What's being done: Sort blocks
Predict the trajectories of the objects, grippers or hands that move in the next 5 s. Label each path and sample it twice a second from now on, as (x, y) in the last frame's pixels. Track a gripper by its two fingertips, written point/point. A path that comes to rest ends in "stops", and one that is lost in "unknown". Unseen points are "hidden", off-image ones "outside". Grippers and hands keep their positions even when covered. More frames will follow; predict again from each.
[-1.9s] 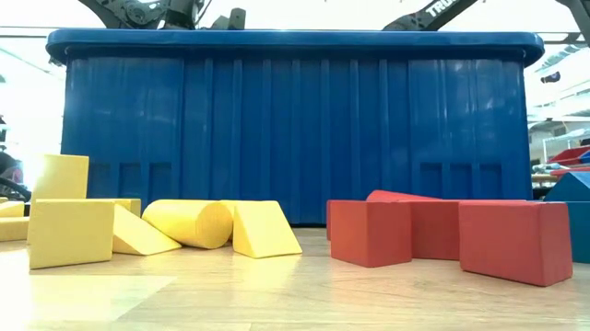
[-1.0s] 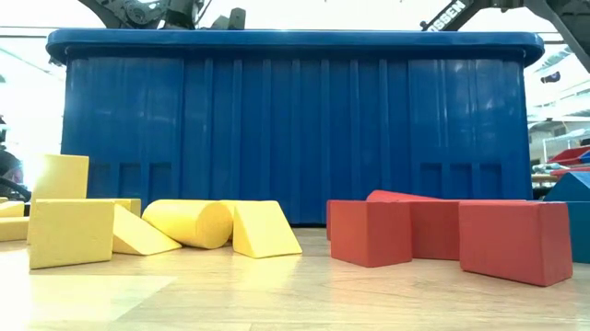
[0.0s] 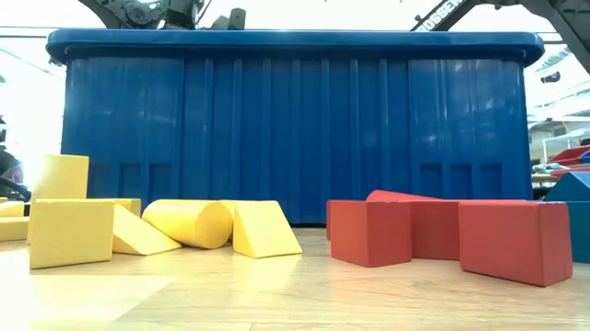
red rectangular block: hidden hidden hidden hidden hidden (474, 132) (479, 171) stops

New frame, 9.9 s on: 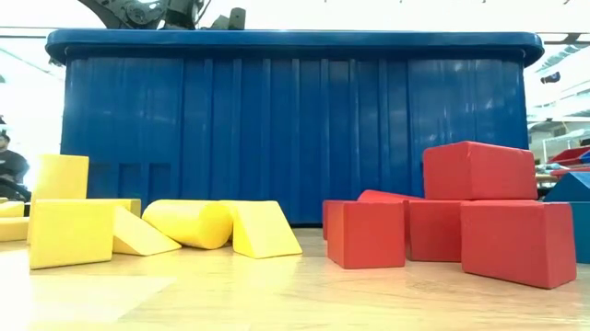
right gripper: outside (450, 121)/(430, 127) outside (360, 44)/(372, 44) outside outside outside outside outside (381, 21)/(393, 20) outside

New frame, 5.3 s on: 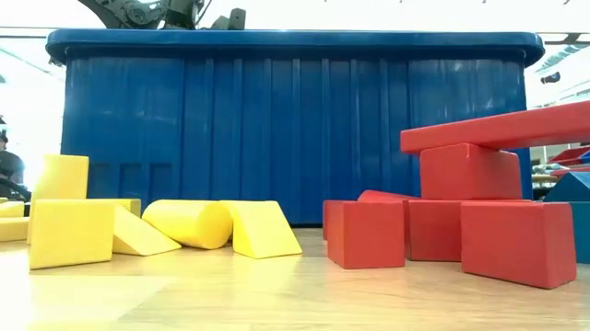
red rectangular block: (470, 172) (470, 172) (488, 173) (484, 174) stops
red arch block: hidden (437, 94) (392, 147) (333, 215) stops
right gripper: outside (467, 80)/(444, 70) (428, 109)/(412, 94) outside (321, 7)/(337, 2) (312, 24)/(326, 32) outside outside outside outside outside

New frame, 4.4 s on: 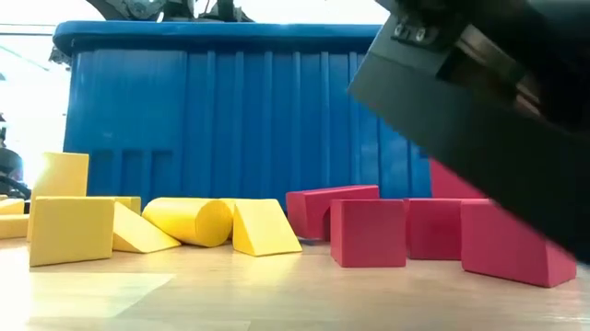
blue plastic bin: (296, 122) (296, 125) (296, 127) (296, 127) (296, 127) (296, 127) (296, 127) (296, 127) (296, 127) (299, 125) (314, 128)
right gripper: outside outside outside outside outside outside outside (399, 11)/(410, 8) (393, 35)/(411, 36) stops

